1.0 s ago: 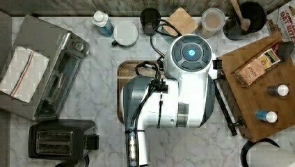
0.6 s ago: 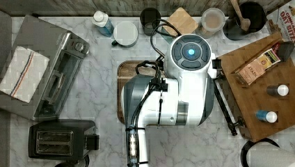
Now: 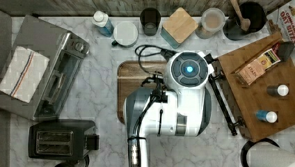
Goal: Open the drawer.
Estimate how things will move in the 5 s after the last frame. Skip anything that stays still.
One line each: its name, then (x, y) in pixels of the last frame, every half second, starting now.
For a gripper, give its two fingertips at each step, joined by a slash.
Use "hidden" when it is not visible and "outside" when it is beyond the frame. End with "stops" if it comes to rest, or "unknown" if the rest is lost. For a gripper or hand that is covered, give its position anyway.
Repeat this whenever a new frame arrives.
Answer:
wooden drawer with black handle: (255, 89) (255, 89) (255, 89) (255, 89) (255, 89) (255, 89) (255, 89) (250, 91) (238, 96) (222, 104) (222, 104)
gripper: (186, 87)/(163, 82) (194, 89)/(172, 93) (228, 96)/(207, 102) (241, 101)/(219, 106) (235, 99)/(215, 105) (231, 101)/(212, 108) (226, 102)/(208, 109) (222, 103)/(205, 111) (202, 114)/(185, 121) (185, 115)/(168, 124) (179, 108)/(162, 119)

